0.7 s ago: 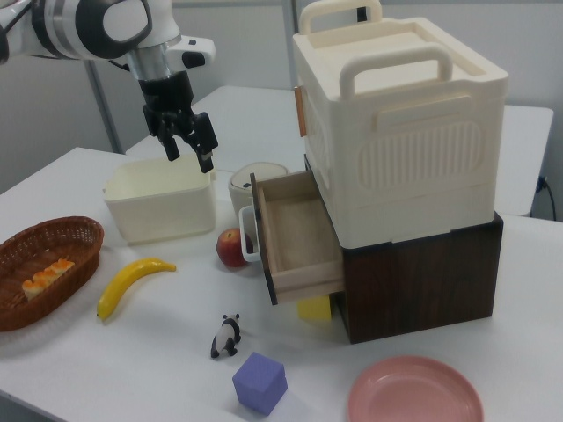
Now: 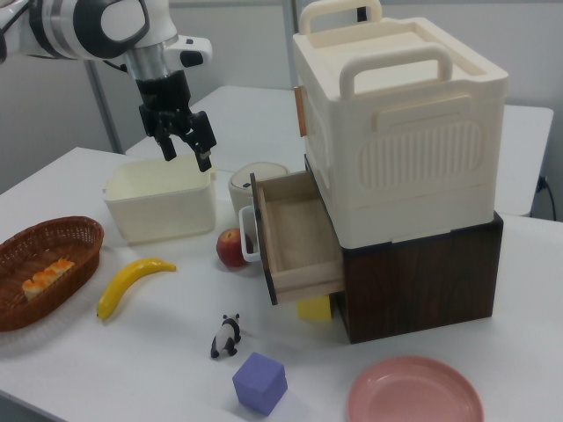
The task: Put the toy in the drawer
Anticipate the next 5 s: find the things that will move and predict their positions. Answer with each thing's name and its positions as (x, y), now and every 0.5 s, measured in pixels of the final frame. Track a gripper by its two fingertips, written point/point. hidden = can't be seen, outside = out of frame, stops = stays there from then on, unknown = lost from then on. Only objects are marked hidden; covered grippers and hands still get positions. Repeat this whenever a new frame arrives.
black and white panda toy: (226, 337) (226, 337) (226, 337) (226, 337) (226, 337) (226, 337) (226, 337) (226, 337) (226, 337) (226, 337) (219, 319)
gripper: (205, 169)/(173, 160) (203, 176)/(171, 167) (177, 208)/(146, 197) (217, 248)/(186, 239) (222, 269)/(192, 262) (230, 289)/(199, 280) (251, 306)/(221, 294) (249, 320)/(220, 306) (241, 331)/(212, 317) (241, 341)/(211, 328) (237, 343)/(222, 336)

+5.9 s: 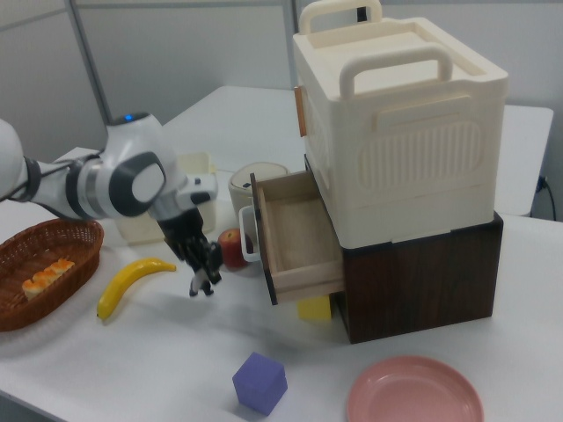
black and white panda toy: (202, 275) (213, 239) (224, 202) (240, 190) (262, 208) (283, 225) (295, 233) (302, 234) stops
gripper: (216, 281)/(203, 277) (215, 217)/(203, 211) (220, 181)/(207, 174) (269, 193)/(256, 185) (299, 212)/(285, 204) (303, 233)/(289, 224) (309, 232)/(280, 215) (259, 195)/(228, 179) (192, 163)/(162, 150) (182, 167)/(150, 155) (174, 175)/(142, 163)

